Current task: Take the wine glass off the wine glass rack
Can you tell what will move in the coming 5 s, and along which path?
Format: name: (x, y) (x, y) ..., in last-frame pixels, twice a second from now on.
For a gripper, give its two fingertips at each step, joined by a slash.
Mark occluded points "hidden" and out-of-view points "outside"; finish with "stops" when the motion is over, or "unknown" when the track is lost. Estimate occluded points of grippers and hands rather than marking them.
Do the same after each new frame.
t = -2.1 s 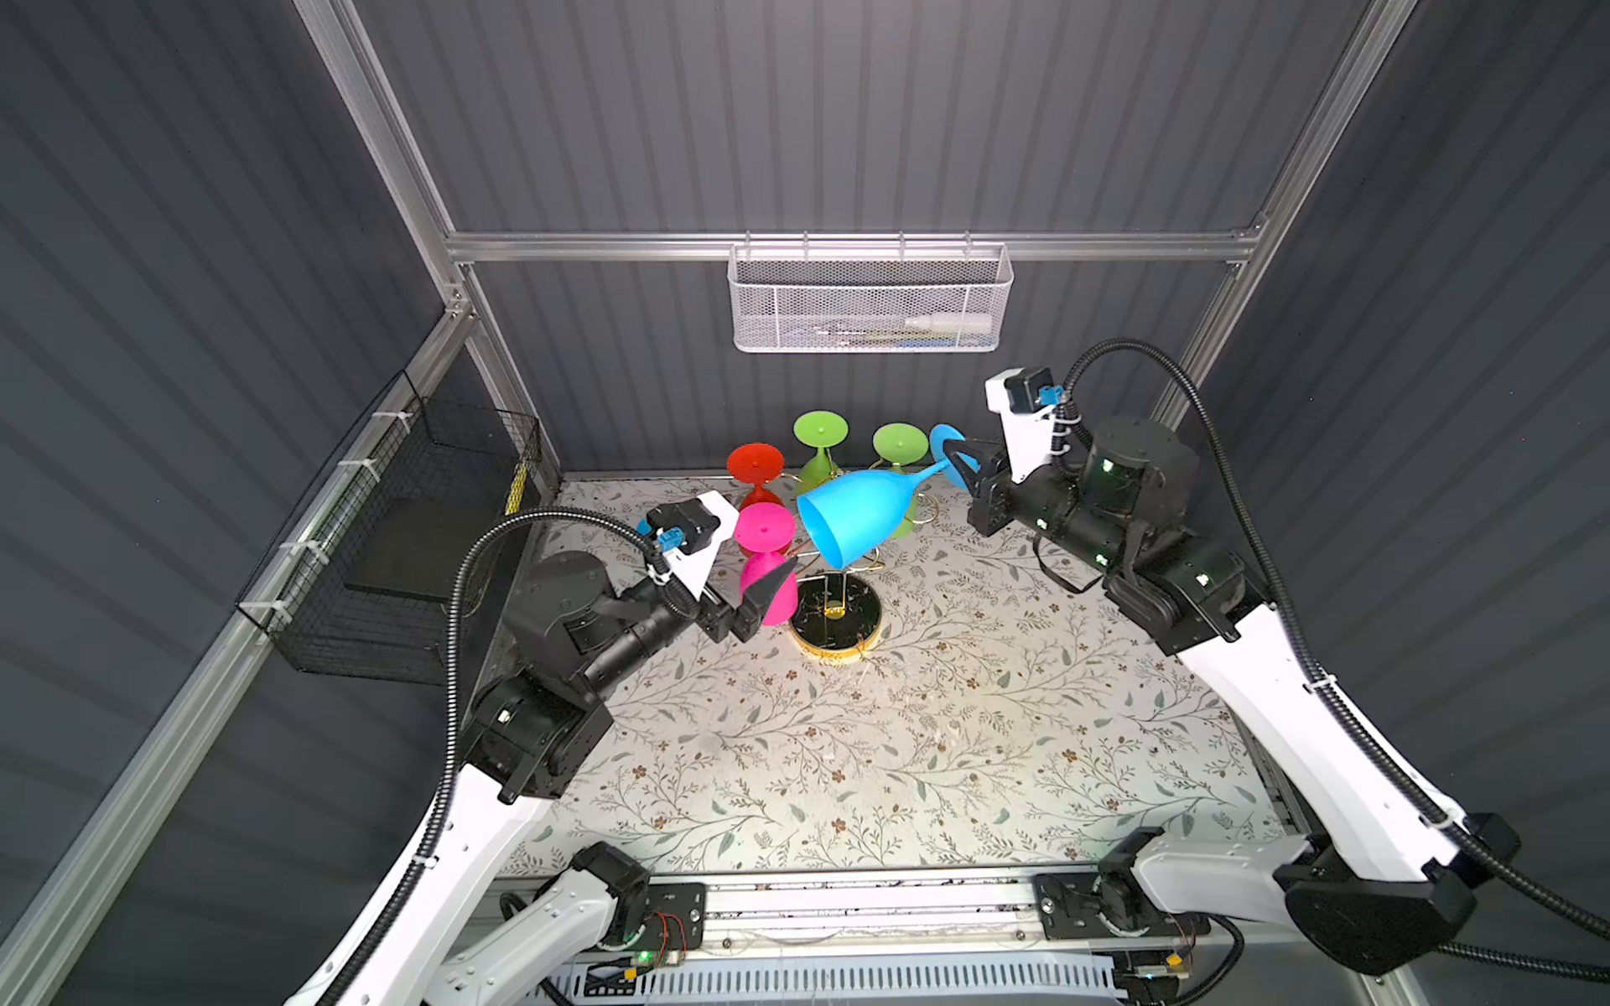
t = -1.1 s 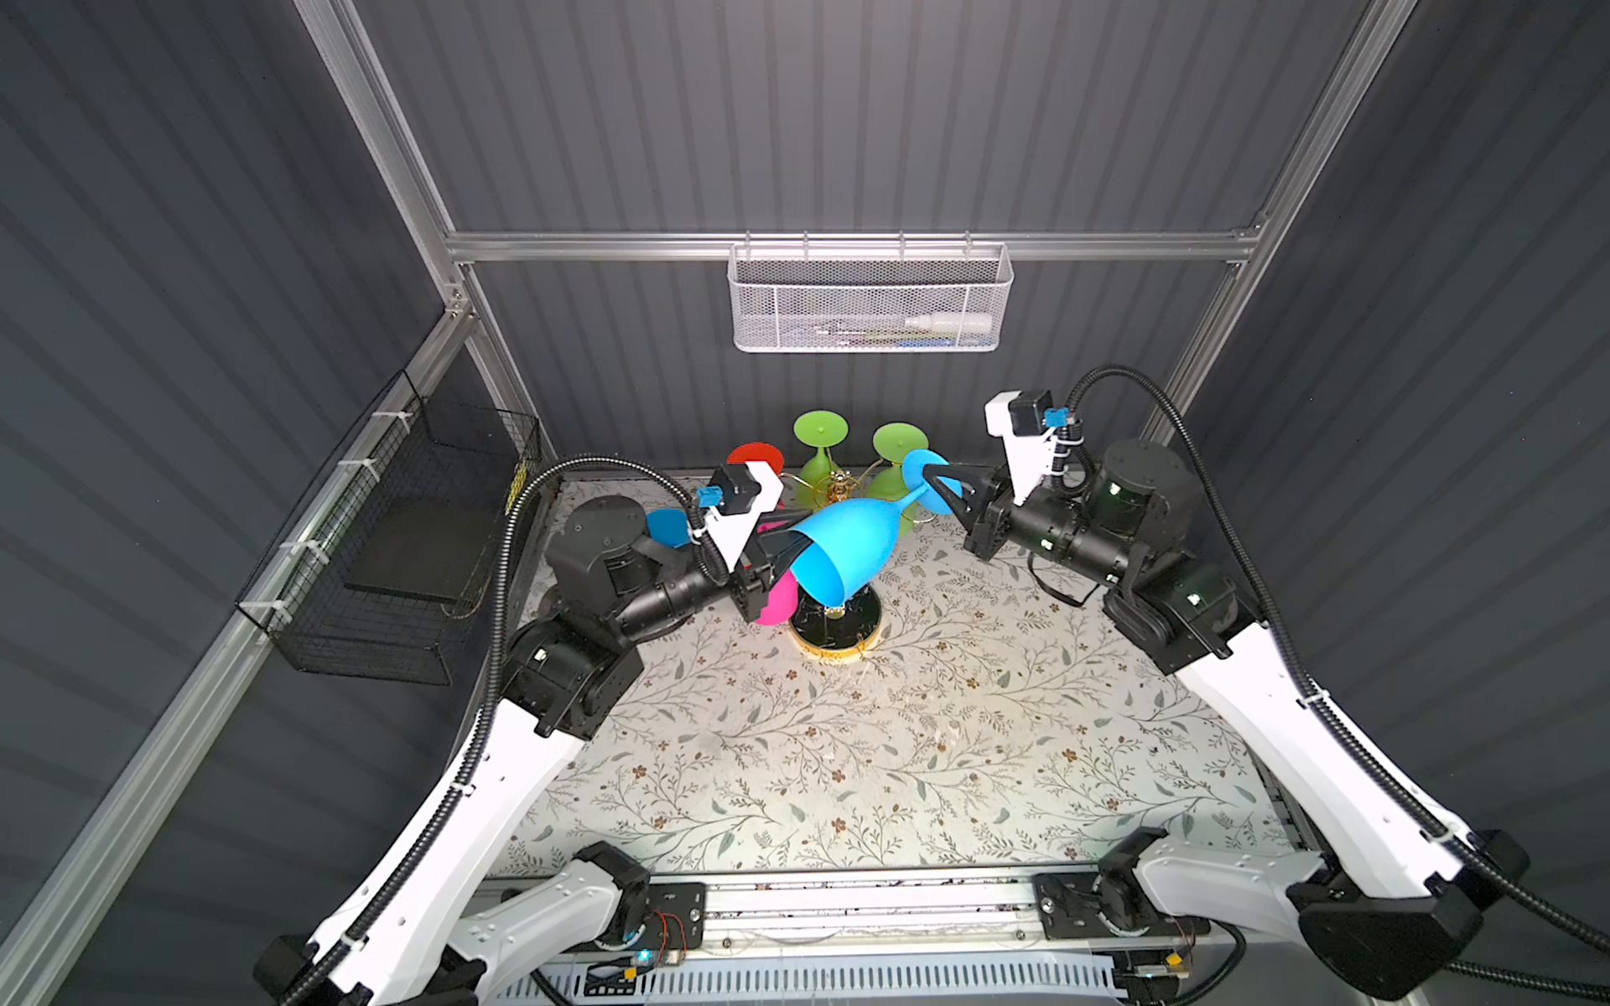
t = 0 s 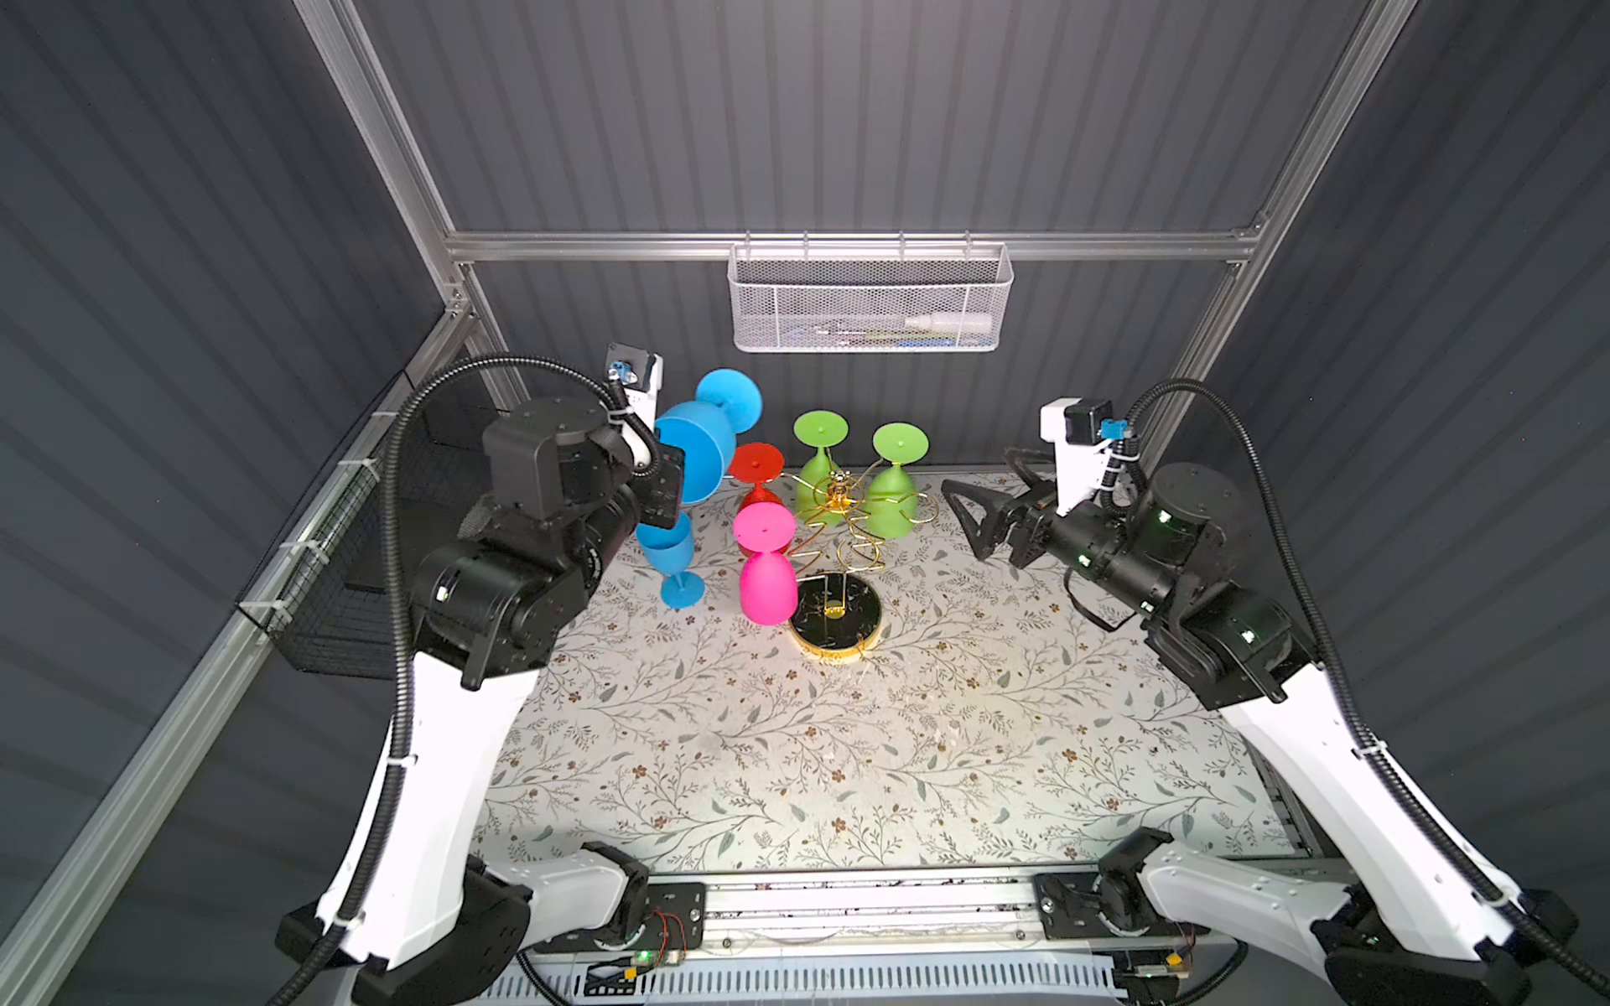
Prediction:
blue wine glass: (704, 435) (608, 467) (569, 531) (580, 569) (602, 575) (607, 563) stops
robot's left gripper: (651, 434)/(654, 435) (564, 466)/(567, 466) (529, 535)/(533, 535) (543, 570)/(545, 570) (564, 575)/(566, 575) (569, 563)/(571, 563) (579, 558)/(581, 558) (576, 558)/(586, 557) (573, 549)/(588, 547) (559, 511)/(579, 508) (566, 488)/(590, 483)
robot's right gripper: (943, 485)/(1001, 451) (960, 505)/(1021, 475) (961, 514)/(1019, 486) (956, 523)/(1013, 497) (960, 544)/(1016, 521) stops

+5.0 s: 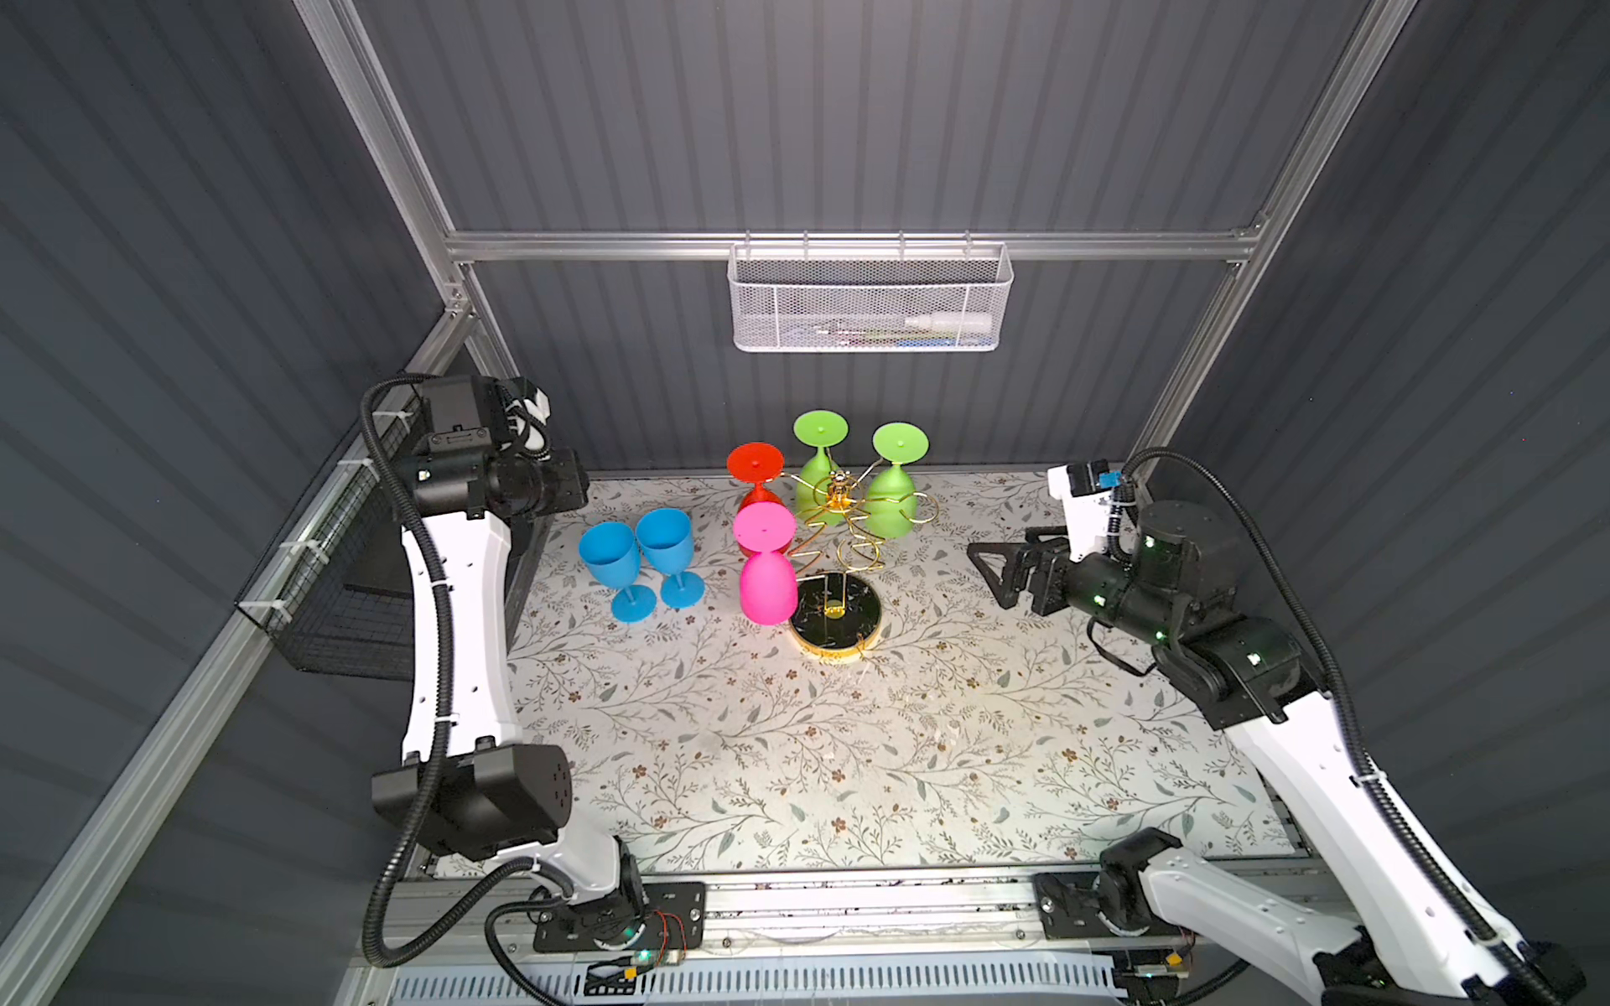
pink wine glass: (767, 568) (767, 568) (767, 568) (767, 568) (771, 564) (764, 548) (759, 545) (751, 540) (745, 535) (750, 528) (755, 523)
robot's left gripper: (561, 486)/(585, 481) (620, 471)/(639, 466) (697, 520)/(712, 515) (726, 531)/(740, 526) (751, 534)/(758, 531) (754, 528)/(756, 528) (756, 531)/(757, 530) (743, 524)/(744, 523) (736, 516)/(737, 515) (738, 510)/(739, 509) (748, 506)/(749, 505)

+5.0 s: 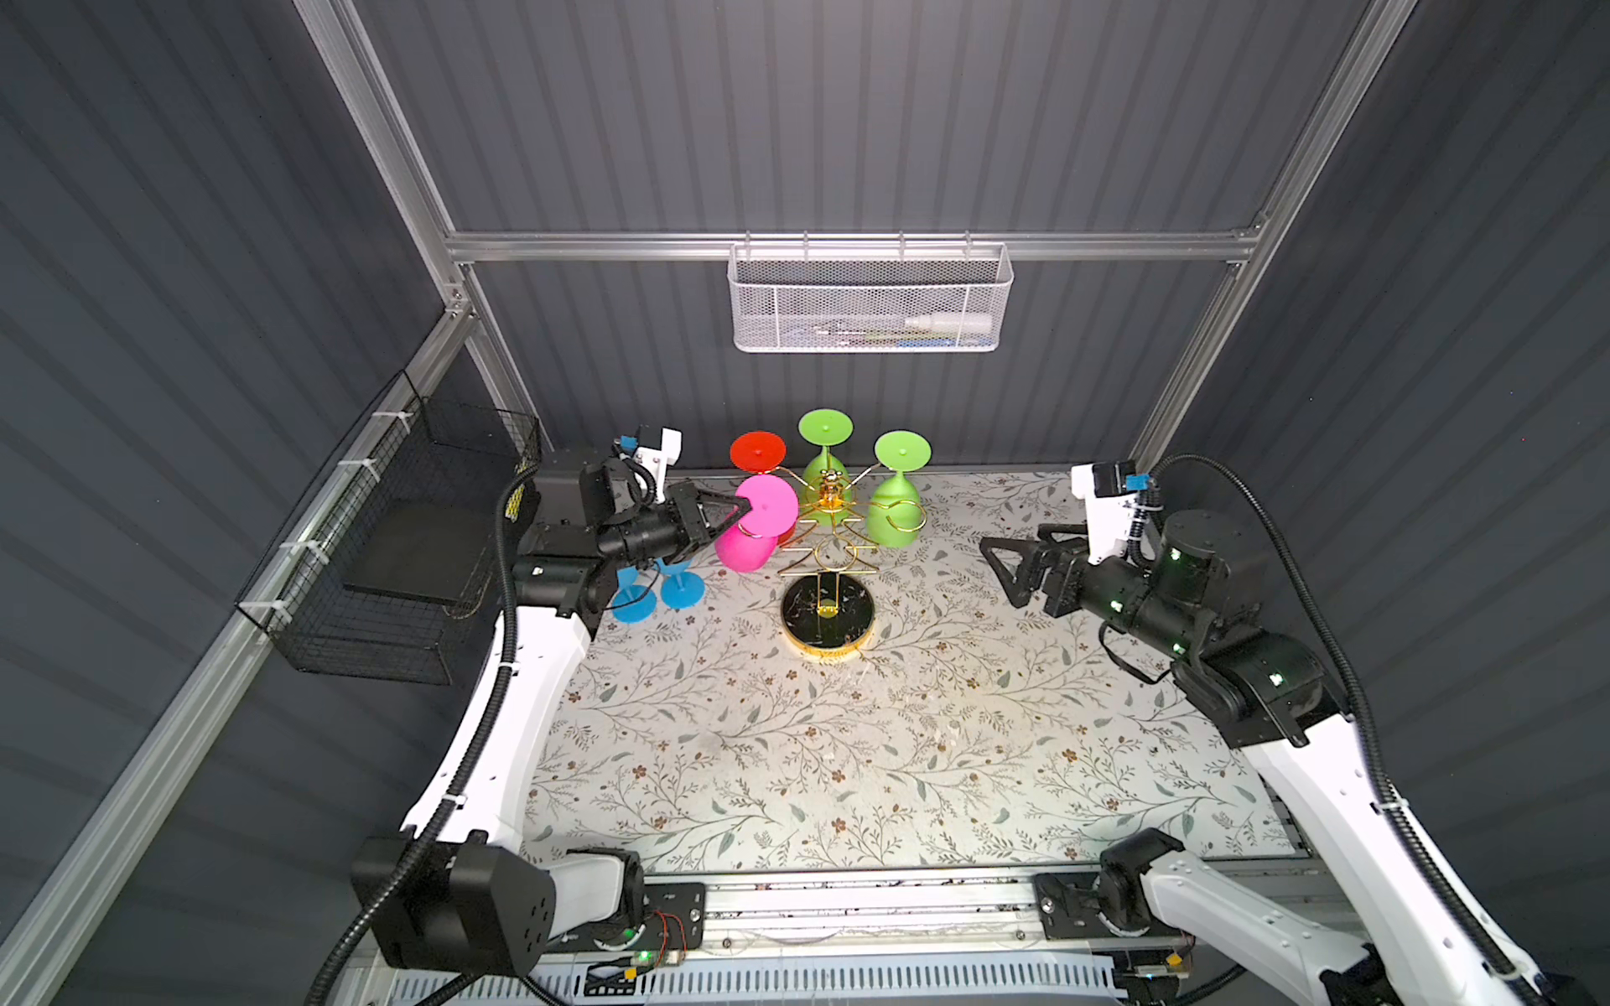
pink wine glass: (755, 523) (764, 517) (762, 514) (762, 511) (759, 505) (751, 496) (728, 487) (695, 464) (712, 418) (775, 414) (829, 434)
robot's left gripper: (748, 506)/(749, 505) (759, 500)/(760, 499) (766, 499)/(767, 499) (768, 492)/(770, 492) (766, 489)/(767, 488) (758, 478)/(759, 477) (724, 467)/(725, 466) (690, 450)/(691, 449) (706, 412)/(707, 412) (756, 413)/(756, 413) (796, 426)/(796, 425)
robot's right gripper: (980, 542)/(1034, 527) (978, 546)/(1032, 531) (980, 547)/(1034, 533) (984, 548)/(1038, 534) (986, 548)/(1040, 533) (988, 547)/(1042, 533) (992, 548)/(1047, 533) (993, 548)/(1048, 533) (978, 528)/(1031, 507) (913, 509)/(956, 454) (882, 492)/(924, 421)

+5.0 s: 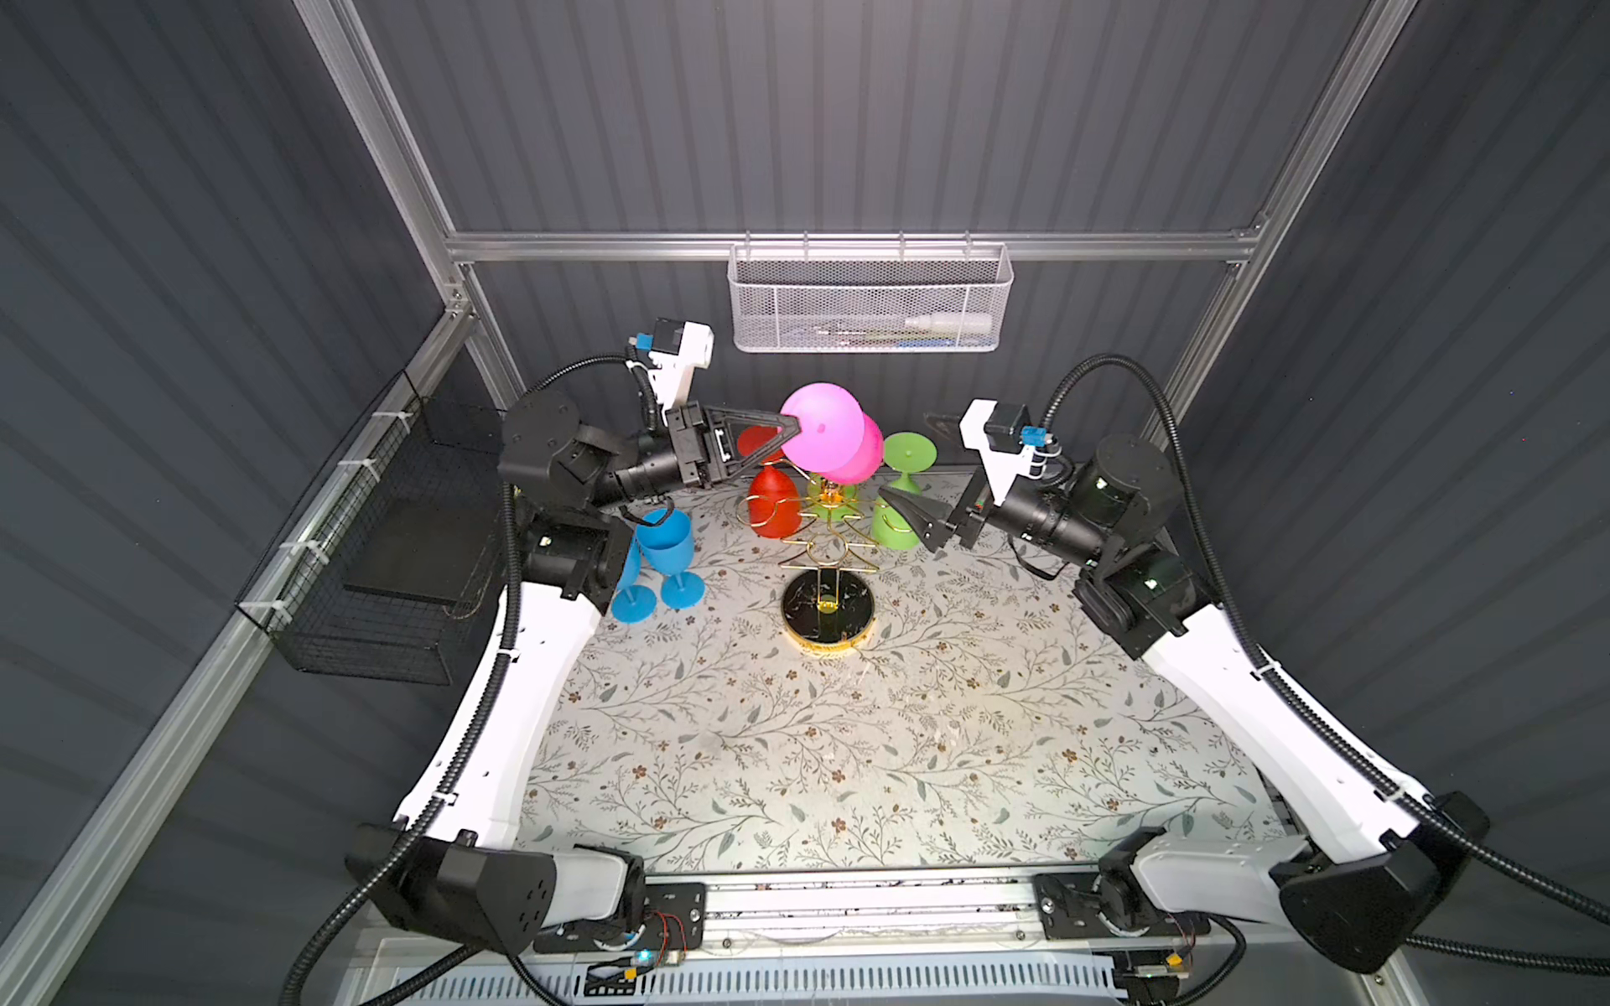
pink wine glass: (833, 435) (849, 438) (861, 445) (874, 452) (899, 484) (925, 521) (920, 537) (910, 551) (908, 551) (910, 524) (911, 498)
robot's left gripper: (797, 425)/(797, 425) (811, 427)/(811, 427) (814, 425)/(814, 424) (815, 426)/(813, 422) (771, 430)/(790, 450) (842, 457)/(860, 492) (857, 445)/(874, 482) (865, 440)/(880, 474) (875, 464)/(880, 478) (861, 455)/(862, 458) (829, 444)/(831, 445)
robot's right gripper: (880, 491)/(922, 419) (849, 476)/(882, 403) (838, 477)/(863, 419) (851, 484)/(878, 434) (910, 513)/(945, 477) (913, 536)/(946, 507) (897, 548)/(926, 520) (882, 559)/(909, 530) (881, 557)/(907, 530) (891, 559)/(932, 519) (1011, 542)/(1042, 518)

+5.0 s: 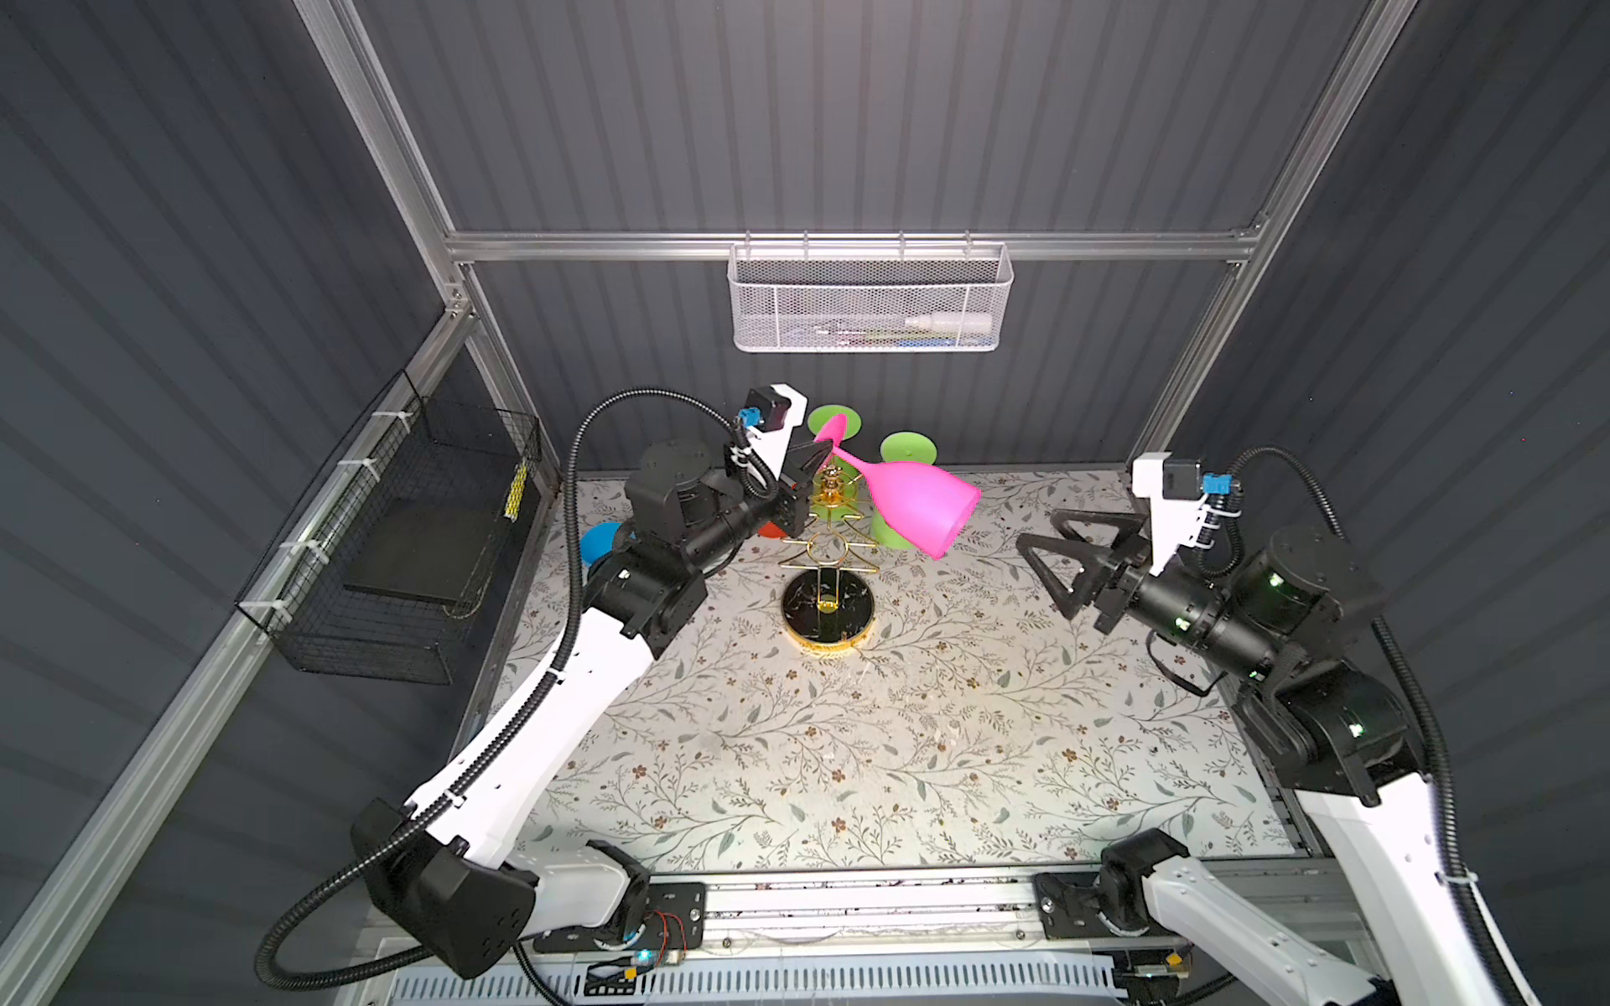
pink wine glass: (911, 498) (915, 494) (917, 484) (918, 473) (1049, 466) (1044, 510) (1015, 509) (1000, 514) (991, 524) stops
robot's left gripper: (829, 443)/(831, 445) (830, 444)/(831, 446) (831, 445)/(832, 446) (805, 440)/(838, 457) (707, 424)/(786, 450) (652, 457)/(737, 471) (629, 473)/(717, 484) (635, 477)/(721, 486) (619, 461)/(705, 460) (634, 442)/(698, 433) (678, 460)/(715, 446)
robot's right gripper: (1010, 542)/(1043, 516) (980, 517)/(1002, 508) (952, 499)/(961, 497) (961, 486)/(961, 485) (1098, 472)/(1099, 472) (1079, 521)/(1080, 521) (1047, 495)/(1048, 495) (1026, 500)/(1026, 500) (1018, 508)/(1024, 508) (1010, 490)/(1033, 491) (1022, 491)/(1053, 500)

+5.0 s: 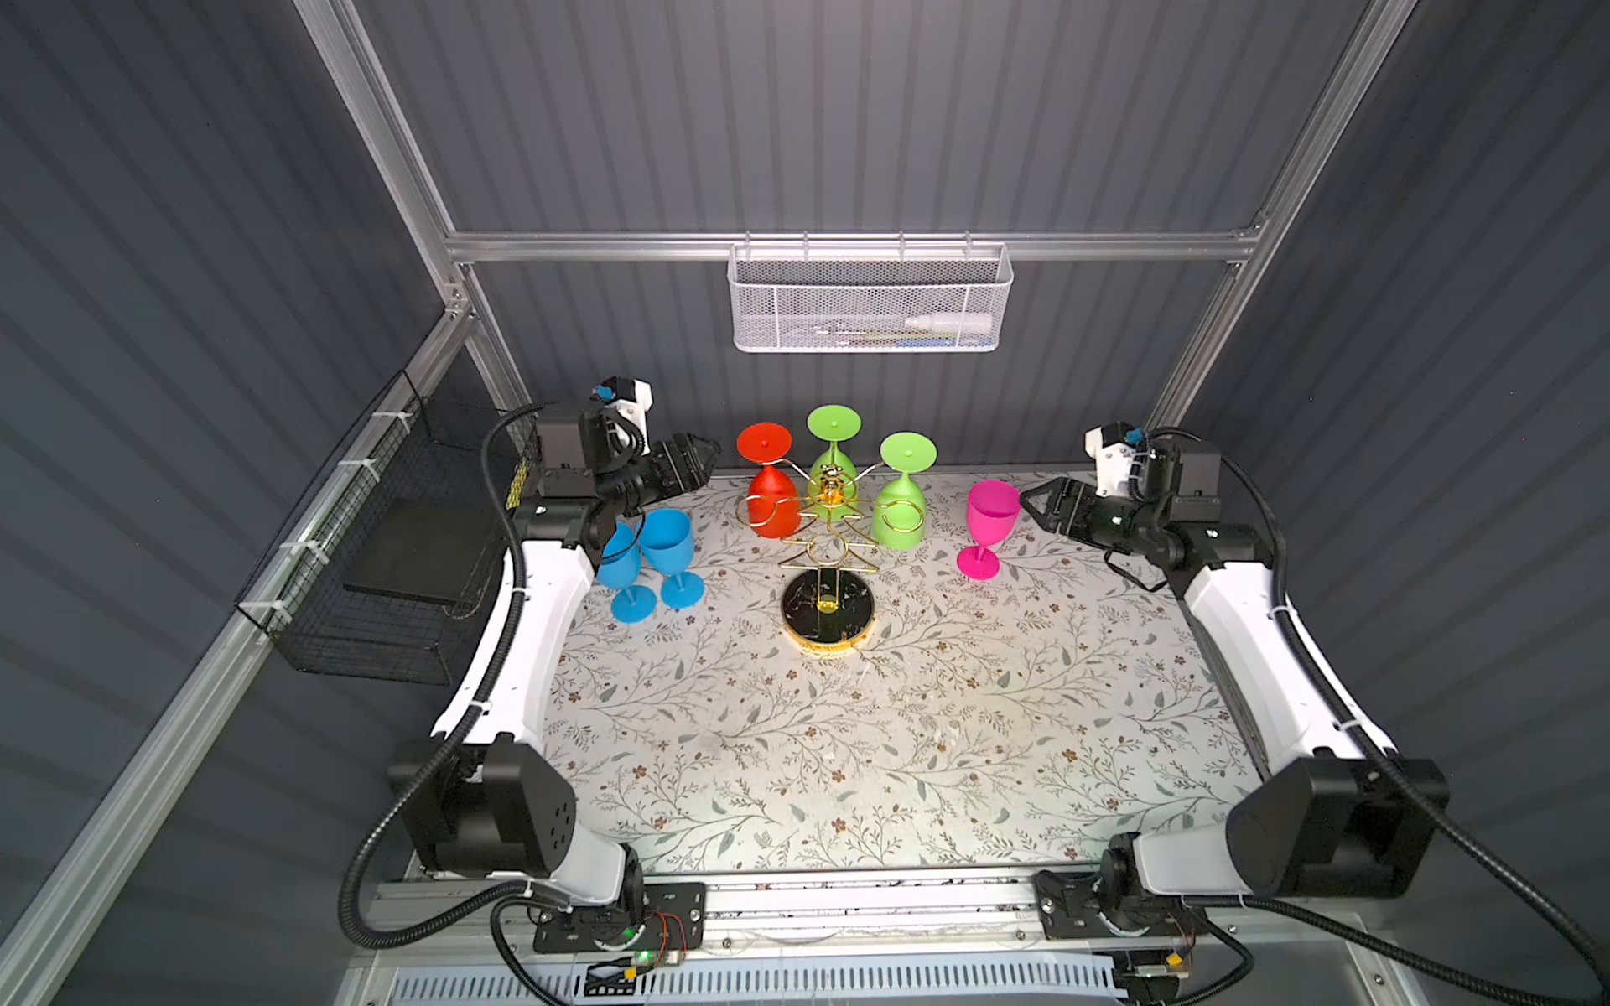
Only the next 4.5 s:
robot's left gripper: (682, 460)/(718, 447) (712, 461)/(737, 448) (724, 451)/(742, 439) (736, 447)/(750, 437) (746, 446)/(758, 438) (750, 445)/(754, 442) (750, 432)/(751, 431) (750, 425)/(751, 424) (750, 433)/(751, 432) (767, 440)/(768, 439)
robot's right gripper: (1021, 495)/(1051, 504) (1003, 541)/(1031, 544) (991, 555)/(1019, 560) stops

